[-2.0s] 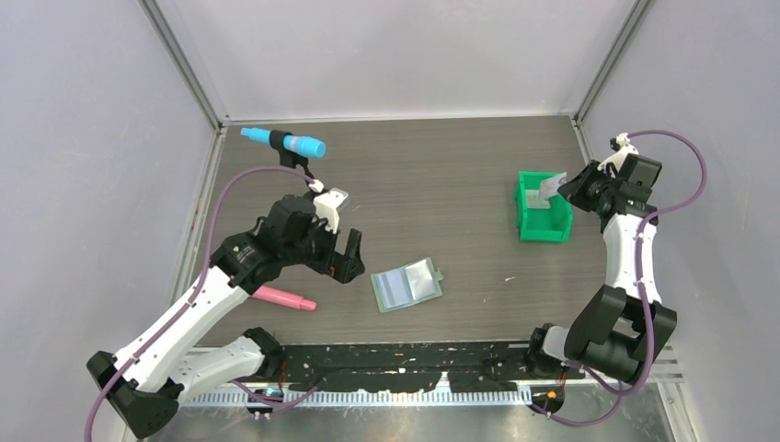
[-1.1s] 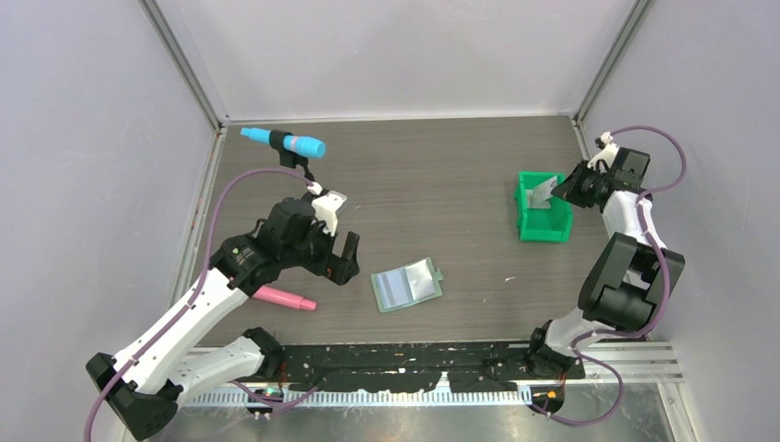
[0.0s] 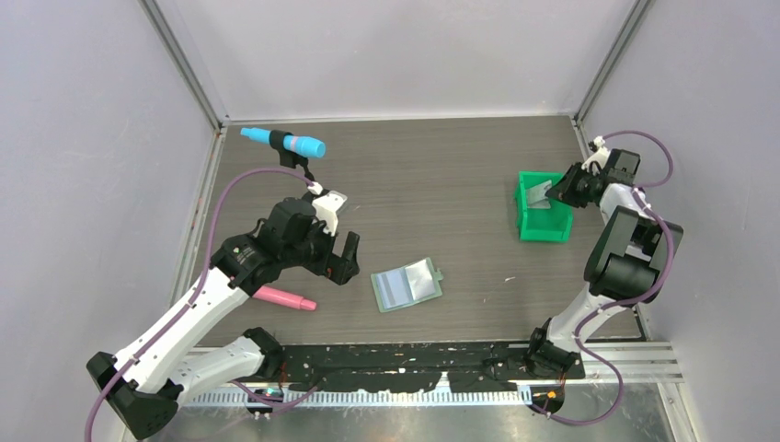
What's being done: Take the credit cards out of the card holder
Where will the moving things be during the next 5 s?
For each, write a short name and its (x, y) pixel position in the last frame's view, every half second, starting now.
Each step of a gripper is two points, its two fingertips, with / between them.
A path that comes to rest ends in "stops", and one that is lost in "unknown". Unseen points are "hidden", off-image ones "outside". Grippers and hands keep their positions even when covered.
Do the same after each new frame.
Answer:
robot's left gripper: (328, 252)/(359, 269) (327, 252)/(359, 269) (314, 246)/(349, 259) (332, 258)/(362, 266) (347, 278)/(372, 280) (337, 273)/(364, 275) (302, 264)/(334, 262) (298, 265)/(331, 262) (302, 267)/(334, 264) (309, 269)/(340, 267) (309, 269)/(340, 267)
robot's right gripper: (547, 194)/(550, 195) (554, 184)/(559, 187) (519, 167)/(528, 169) (465, 213)/(475, 211) (426, 264)/(438, 262) (391, 283)/(409, 277) (377, 292)/(399, 281) (382, 295)/(403, 285) (385, 293)/(397, 287) (382, 292)/(396, 286) (384, 295)/(408, 284)

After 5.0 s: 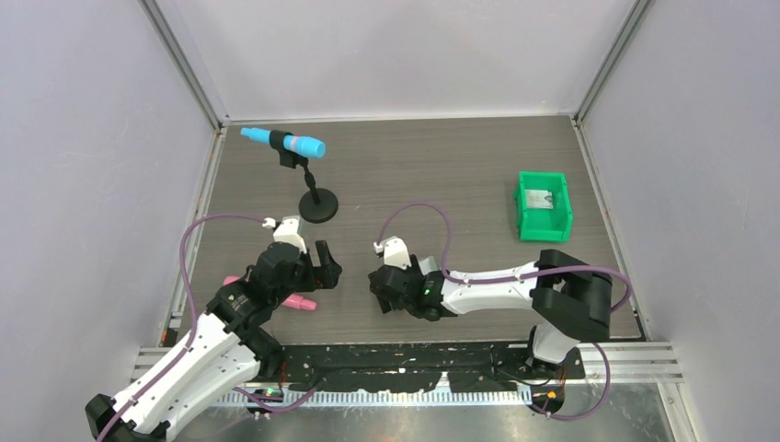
robot's left gripper: (309, 269)/(340, 267) (311, 270)/(341, 268) (324, 271)/(353, 271) (340, 276)/(365, 275) (343, 275)/(367, 274) (359, 285)/(366, 285) (370, 282)/(375, 282) (382, 280)/(386, 280) (405, 283)/(410, 283) (394, 272)/(401, 272) (355, 267)/(367, 266)
robot's right gripper: (384, 295)/(408, 284) (385, 292)/(403, 284) (388, 286)/(402, 283) (392, 288)/(400, 286) (396, 287)/(397, 286) (396, 289)/(397, 288) (396, 287)/(397, 287) (396, 289)/(397, 289) (412, 277)/(421, 275) (412, 281)/(423, 278) (387, 286)/(408, 279)

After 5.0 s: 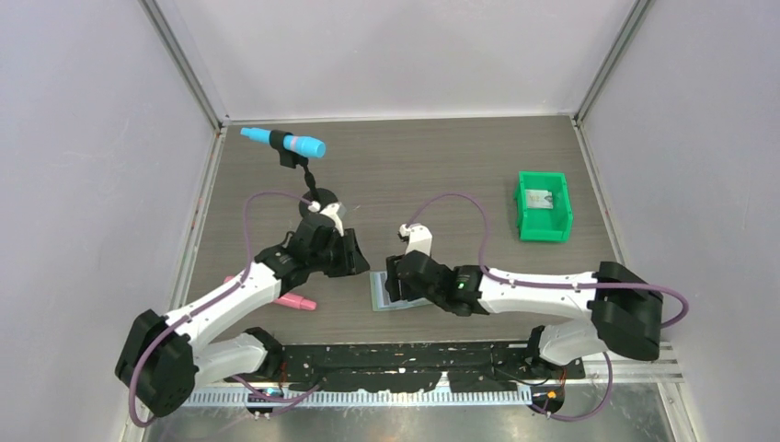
pale green card holder: (403, 288) (403, 288) (403, 288) (401, 288) (400, 289) (403, 289) (400, 286) (391, 290) (417, 295) stops
robot's left gripper: (356, 267)/(368, 266) (339, 274)/(352, 272) (343, 281)/(356, 280) (346, 283)/(357, 282) (352, 284)/(362, 284) (362, 283)/(371, 282) (372, 281)/(379, 280) (391, 283)/(396, 282) (403, 284)/(409, 283) (415, 302)/(420, 302) (405, 299)/(412, 299)
robot's right gripper: (387, 285)/(408, 279) (375, 293)/(396, 285) (379, 296)/(397, 289) (382, 294)/(392, 290) (387, 292)/(389, 292) (396, 290)/(397, 290) (393, 287)/(394, 287) (398, 288)/(409, 285) (415, 281)/(426, 279) (427, 281)/(438, 280) (430, 300)/(440, 301)

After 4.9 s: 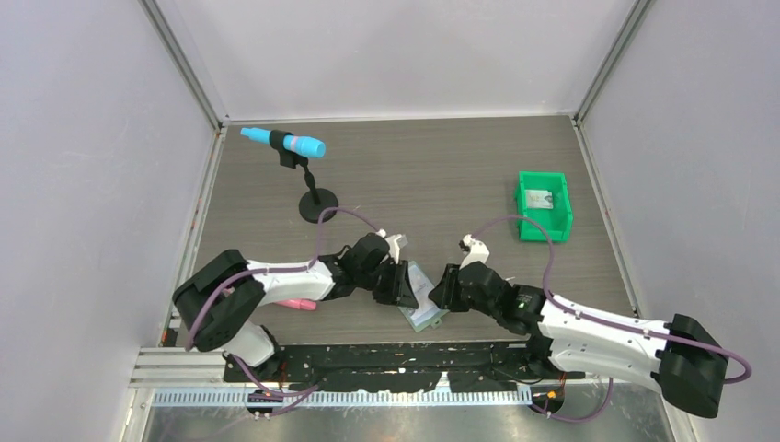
pale green card holder: (418, 295) (414, 295) (409, 292) (408, 290) (407, 288) (407, 287) (405, 285) stops
white credit card 2: (417, 288) (409, 289) (406, 289) (407, 289) (407, 289) (406, 287) (398, 275) (393, 265) (395, 260) (399, 256) (402, 269)
robot's left gripper: (411, 304)/(417, 304) (382, 275)/(392, 275) (384, 278)/(394, 277) (396, 280)/(405, 279) (399, 282)/(407, 281) (403, 285)/(403, 285) (391, 280)/(392, 279) (385, 267)/(386, 267) (388, 260)/(388, 260) (390, 264)/(392, 264) (379, 268)/(392, 271)
robot's right gripper: (430, 295)/(439, 295) (425, 297)/(436, 295) (416, 279)/(426, 274) (415, 278)/(425, 272) (414, 278)/(424, 272) (413, 277)/(423, 273) (416, 276)/(426, 271) (406, 264)/(420, 258) (405, 262)/(420, 259) (406, 261)/(407, 261) (408, 284)/(408, 284)

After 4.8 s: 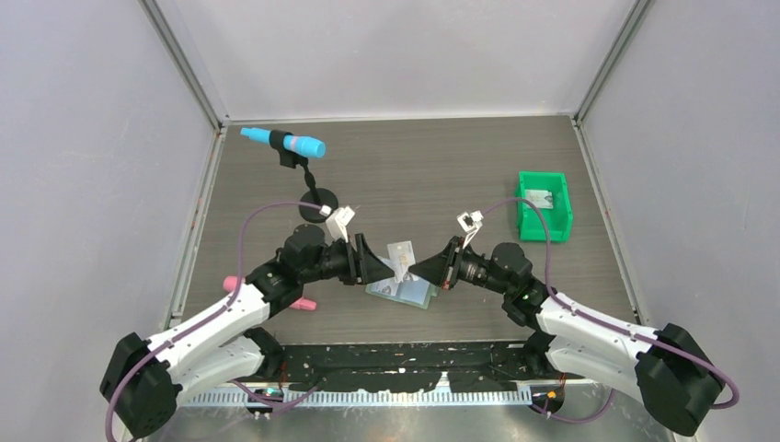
white credit card 2: (402, 261) (401, 278) (400, 295) (402, 275) (402, 256) (398, 249) (399, 245) (410, 230) (453, 201) (506, 192) (539, 196)
robot's left gripper: (383, 271)/(393, 271) (382, 272)/(393, 278) (393, 287)/(393, 287) (396, 274)/(396, 274) (391, 252)/(391, 252) (387, 247)/(387, 247) (387, 242)/(388, 242) (388, 252)/(392, 250) (377, 263)/(392, 263) (365, 263)/(388, 267) (350, 268)/(379, 275)
robot's right gripper: (410, 268)/(410, 268) (408, 294)/(409, 294) (408, 297)/(409, 295) (412, 272)/(422, 263) (425, 256)/(434, 252) (420, 256)/(424, 254) (414, 254)/(416, 253) (423, 243)/(423, 243) (465, 205)/(465, 205) (523, 196)/(524, 197) (550, 204)/(551, 204)

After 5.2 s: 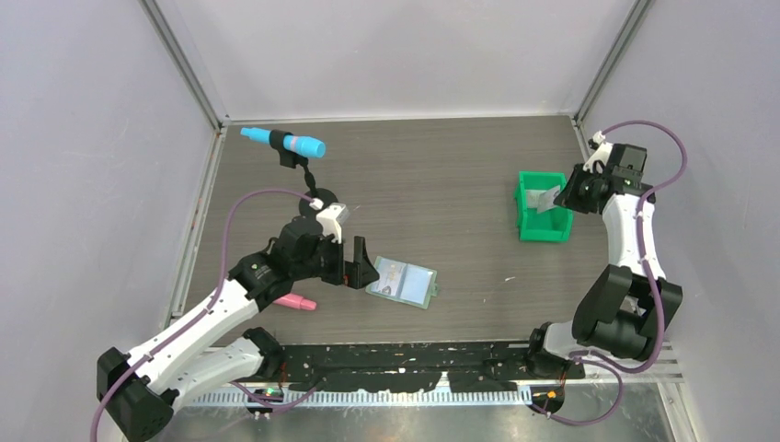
robot's left gripper: (349, 267)/(378, 275) (345, 259)/(376, 265) (351, 254)/(382, 259) (356, 255)/(386, 260) (360, 256)/(390, 259) (350, 257)/(382, 260) (346, 265)/(377, 266) (363, 280)/(383, 278) (378, 291)/(389, 290) (381, 289)/(389, 288) (391, 284)/(391, 284)
robot's right gripper: (556, 202)/(557, 203) (553, 197)/(553, 197) (543, 199)/(543, 199) (541, 196)/(544, 197) (545, 193)/(554, 196) (545, 181)/(556, 185) (507, 175)/(519, 179) (437, 261)/(445, 261) (402, 278)/(410, 278) stops

